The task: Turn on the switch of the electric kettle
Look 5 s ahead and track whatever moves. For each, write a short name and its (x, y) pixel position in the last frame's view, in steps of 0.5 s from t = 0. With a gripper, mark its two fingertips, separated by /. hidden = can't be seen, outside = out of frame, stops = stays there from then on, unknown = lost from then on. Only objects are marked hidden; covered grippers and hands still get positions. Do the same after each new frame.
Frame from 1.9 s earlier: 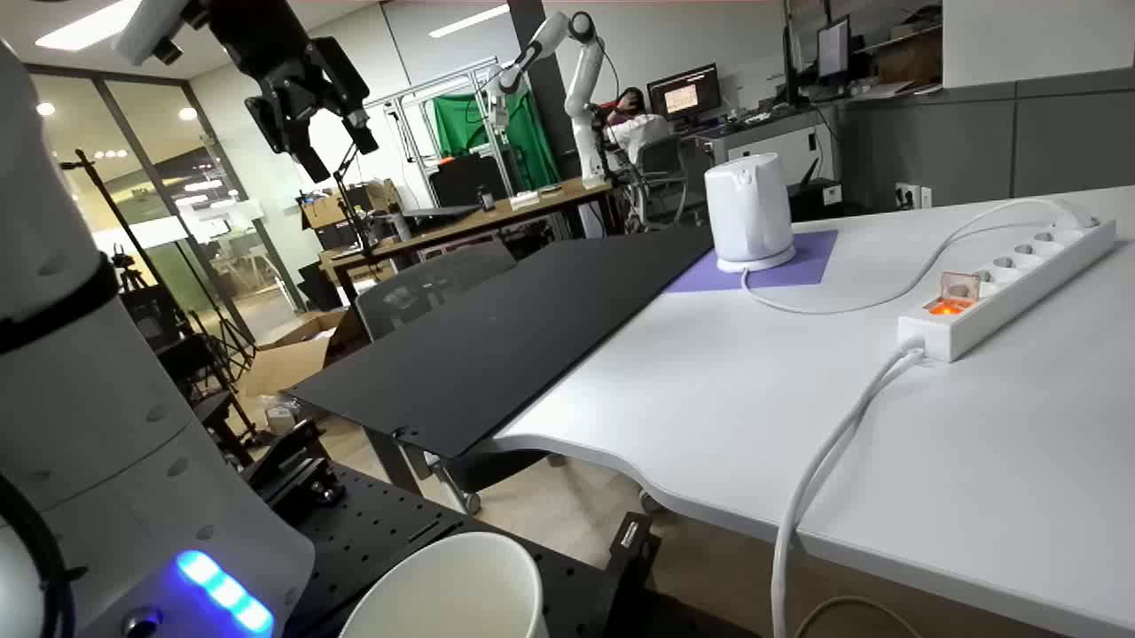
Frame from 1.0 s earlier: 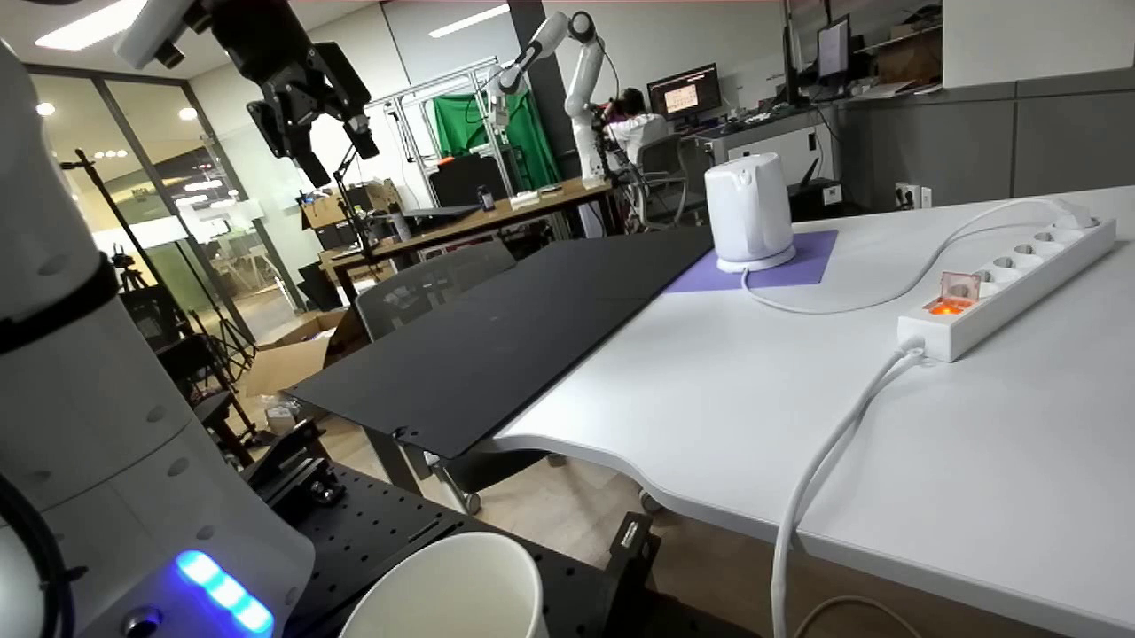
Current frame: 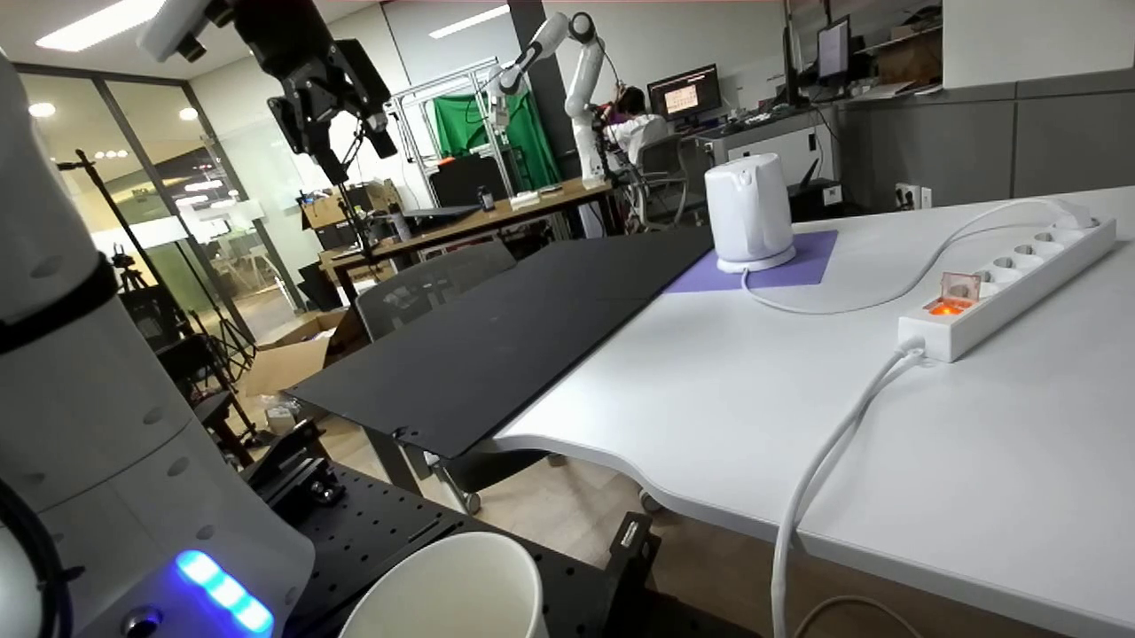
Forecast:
gripper: (391, 153)/(345, 179) (493, 130)/(439, 156) (564, 122)/(505, 149) (564, 122)/(506, 148) (573, 119)/(514, 146) (681, 81)/(616, 114) (757, 78)/(693, 109) (758, 99)/(725, 112) (741, 103)/(741, 103) (741, 105)/(740, 106) (747, 117)/(747, 117)

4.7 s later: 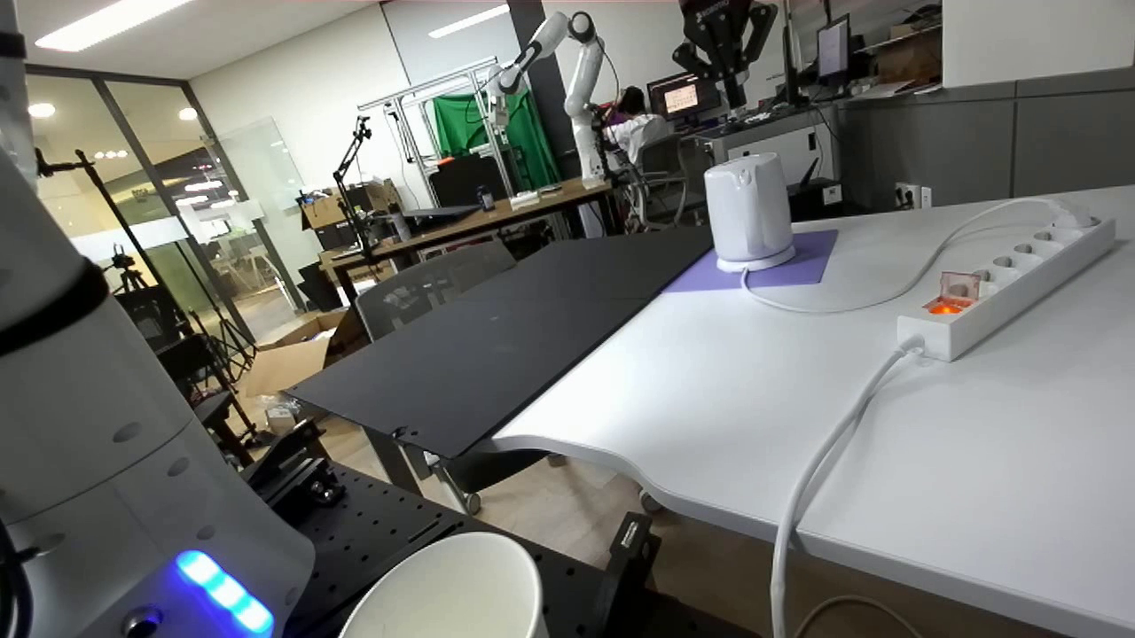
gripper: (741, 105)/(740, 106) (757, 140)/(756, 140) (761, 161)/(761, 161) (754, 165)/(754, 165) (750, 169)/(749, 169) (749, 174)/(749, 175) (749, 178)/(748, 178) (745, 179)/(744, 179) (748, 184)/(747, 184) (745, 186)/(744, 187) (746, 172)/(745, 172)

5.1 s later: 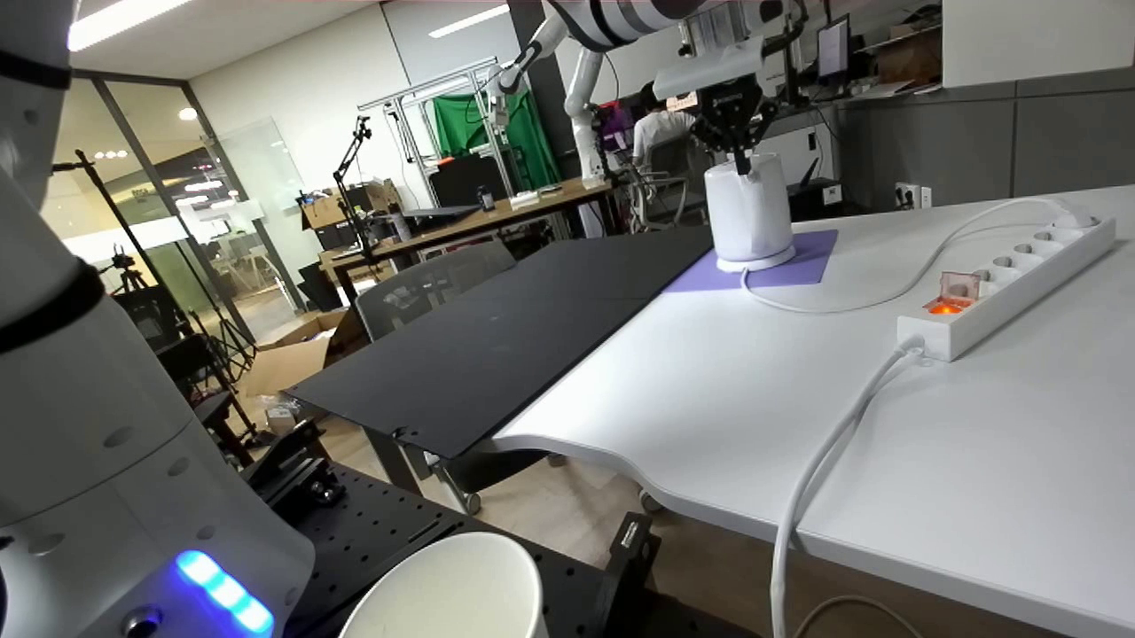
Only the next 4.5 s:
gripper: (746, 171)/(746, 171) (748, 175)/(748, 176) (753, 176)/(752, 176) (754, 176)/(753, 176) (761, 179)/(760, 179) (762, 199)/(761, 199) (773, 188)/(772, 188) (777, 143)/(777, 143) (779, 124)/(765, 129) (792, 110)/(745, 130)

